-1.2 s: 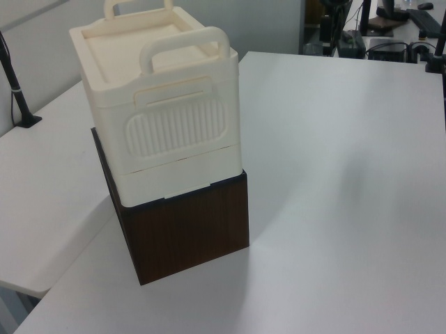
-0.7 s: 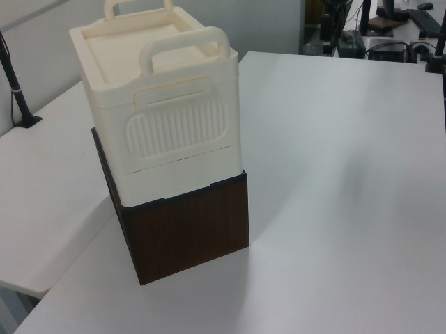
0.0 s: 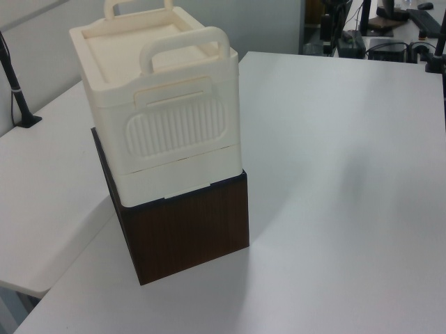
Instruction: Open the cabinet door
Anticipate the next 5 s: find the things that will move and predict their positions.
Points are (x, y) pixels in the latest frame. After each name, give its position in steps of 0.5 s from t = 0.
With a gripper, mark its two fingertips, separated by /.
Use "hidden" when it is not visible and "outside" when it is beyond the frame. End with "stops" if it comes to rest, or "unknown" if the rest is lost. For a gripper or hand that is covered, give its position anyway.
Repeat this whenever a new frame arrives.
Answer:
cream plastic cabinet door: hidden hidden hidden hidden hidden hidden hidden hidden hidden (234, 83) (247, 72)
gripper: (338, 38)/(329, 53) (331, 46)/(325, 59) (305, 49)/(307, 62) (275, 64)/(284, 81) (248, 77)/(261, 96) (239, 85)/(252, 102) (238, 94)/(246, 106) (233, 97)/(239, 106) (235, 100)/(237, 103) (276, 92)/(282, 98) (298, 38)/(309, 51)

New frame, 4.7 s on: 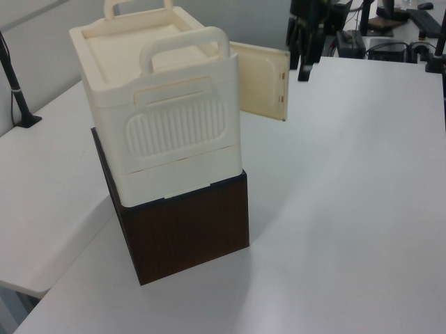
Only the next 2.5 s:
cream plastic cabinet door: (244, 77) (251, 68) (250, 65) (245, 58) (236, 52) (237, 52)
gripper: (293, 70)/(302, 80) (302, 17)/(313, 30) (295, 38)/(305, 51) (289, 35)/(293, 48) (304, 42)/(303, 57) (322, 39)/(317, 53)

